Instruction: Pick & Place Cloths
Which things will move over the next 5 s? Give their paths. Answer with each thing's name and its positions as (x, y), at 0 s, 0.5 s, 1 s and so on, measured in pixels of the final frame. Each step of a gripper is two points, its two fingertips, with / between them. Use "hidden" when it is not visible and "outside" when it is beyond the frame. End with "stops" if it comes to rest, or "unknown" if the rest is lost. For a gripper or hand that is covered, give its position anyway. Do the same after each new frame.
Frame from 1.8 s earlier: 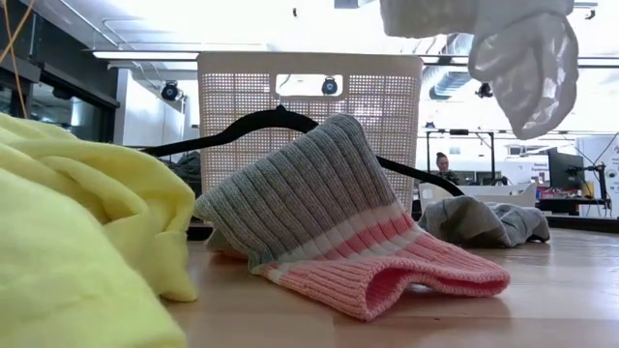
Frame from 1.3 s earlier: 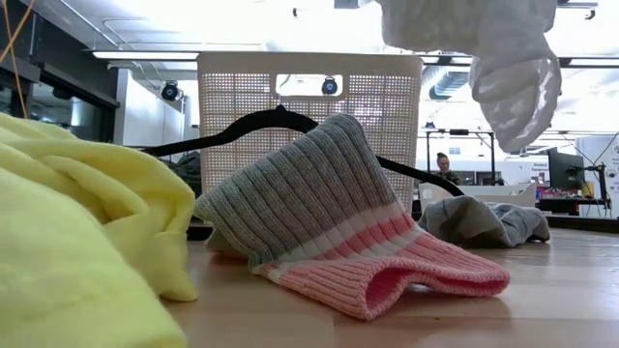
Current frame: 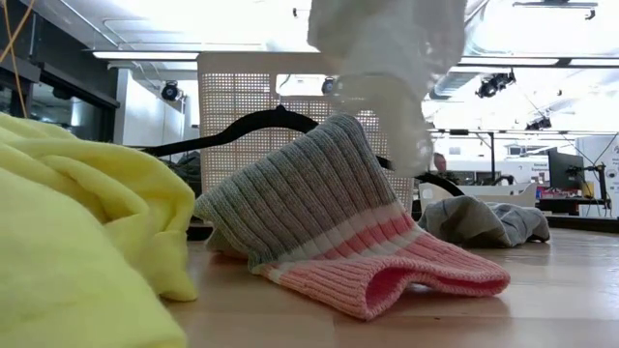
white cloth: (389, 53) (394, 46) (364, 36) (310, 23) (294, 13) (275, 19) (278, 36) (294, 58) (305, 85) (309, 122) (309, 154)
robot's left gripper: outside outside outside outside outside outside outside outside (305, 34)/(305, 33) (302, 75)/(302, 75) (290, 110)/(290, 110)

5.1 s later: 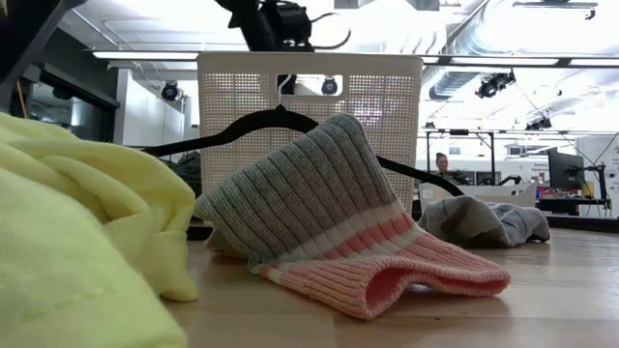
robot's left gripper: (290, 116)/(291, 115) (293, 122)/(293, 122) (288, 117)/(291, 113) (272, 60)/(273, 51) outside outside (177, 1)/outside (186, 37)/(170, 22) (171, 40)/(141, 22) (145, 42)/(115, 23) (141, 39)/(111, 19)
robot's right gripper: outside outside outside outside outside outside outside (491, 45)/(510, 50) (514, 66)/(533, 79) (514, 143)/(539, 148) (514, 187)/(544, 188)

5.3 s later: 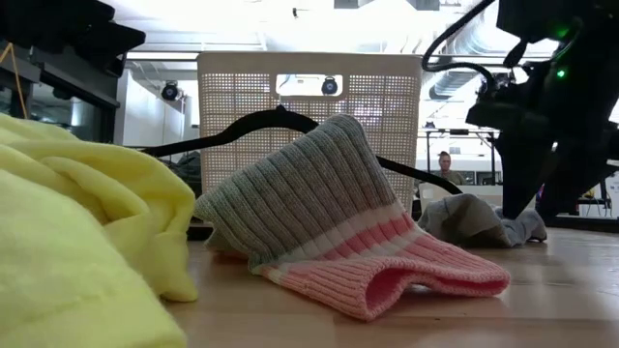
gray sock: (481, 221) (488, 221) (496, 220) (474, 161) (456, 112) (461, 110) (476, 116) (487, 153) (495, 181) (506, 187) (525, 190)
robot's right gripper: (507, 213)/(537, 216) (512, 224)/(530, 225) (535, 226)/(535, 226) (501, 127)/(501, 127) (475, 68)/(475, 68) (478, 83)/(478, 84) (486, 87)/(486, 87) (493, 122)/(493, 122) (496, 156)/(496, 156) (494, 171)/(502, 167) (478, 162)/(500, 156)

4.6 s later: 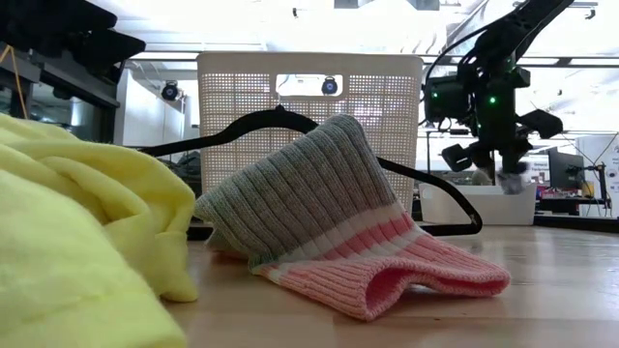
gray sock: (509, 188) (529, 190) stops
robot's left gripper: (142, 48)/(114, 26) (142, 48)/(114, 26) (144, 61)/(119, 42) (144, 65)/(120, 48) (144, 66)/(120, 48) (144, 66)/(120, 47) (144, 66)/(121, 47) (144, 67)/(120, 48) (143, 69)/(120, 50) stops
robot's right gripper: (492, 172)/(504, 168) (473, 155)/(495, 150) (445, 119)/(461, 121) (435, 36)/(439, 58) outside outside/(397, 13) (398, 45)/(344, 58) (380, 79)/(330, 82) (342, 128)/(291, 118) (330, 208)/(292, 192) (349, 256)/(326, 252)

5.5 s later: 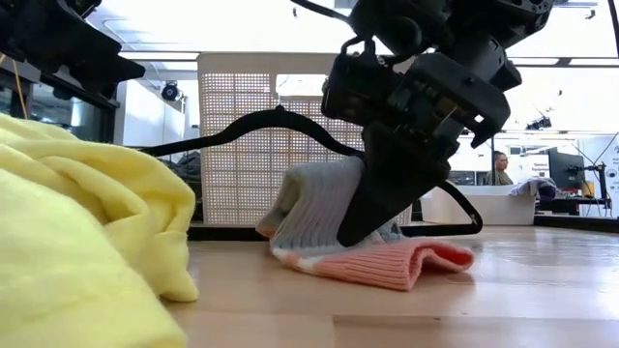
gray and pink ribbed sock: (358, 228) (377, 209) (389, 141) (368, 17) (356, 7) (375, 8) (404, 36) (433, 63) (455, 96) (465, 138) (470, 165)
robot's right gripper: (369, 278)/(364, 277) (387, 260)/(386, 260) (381, 104)/(380, 105) outside outside outside outside (435, 42)/(436, 42) (469, 85)/(470, 85) (475, 120)/(475, 120) (469, 151)/(469, 151)

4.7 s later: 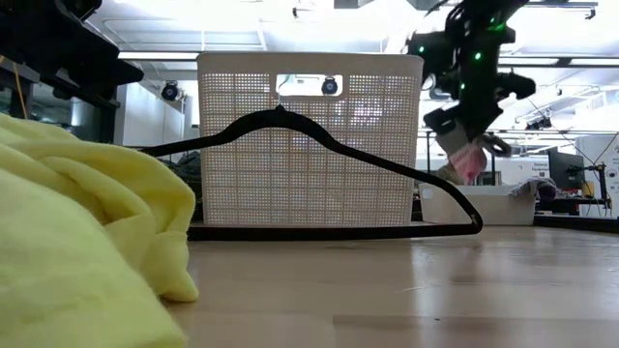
gray and pink ribbed sock: (469, 155) (471, 172) (470, 188) (469, 195) stops
robot's left gripper: (141, 77)/(117, 59) (140, 79)/(117, 61) (140, 79)/(117, 61) (140, 79)/(117, 61) (140, 80)/(117, 62) (139, 81)/(117, 63) (139, 83)/(116, 65) (139, 84)/(115, 67) stops
robot's right gripper: (474, 135)/(475, 135) (473, 157)/(473, 157) (469, 182)/(469, 182) (470, 203)/(470, 203) (465, 206)/(469, 204) (463, 173)/(480, 168) (497, 163)/(510, 159) (537, 172)/(546, 164) (534, 180)/(544, 172) (537, 184)/(545, 179) (541, 183)/(542, 182)

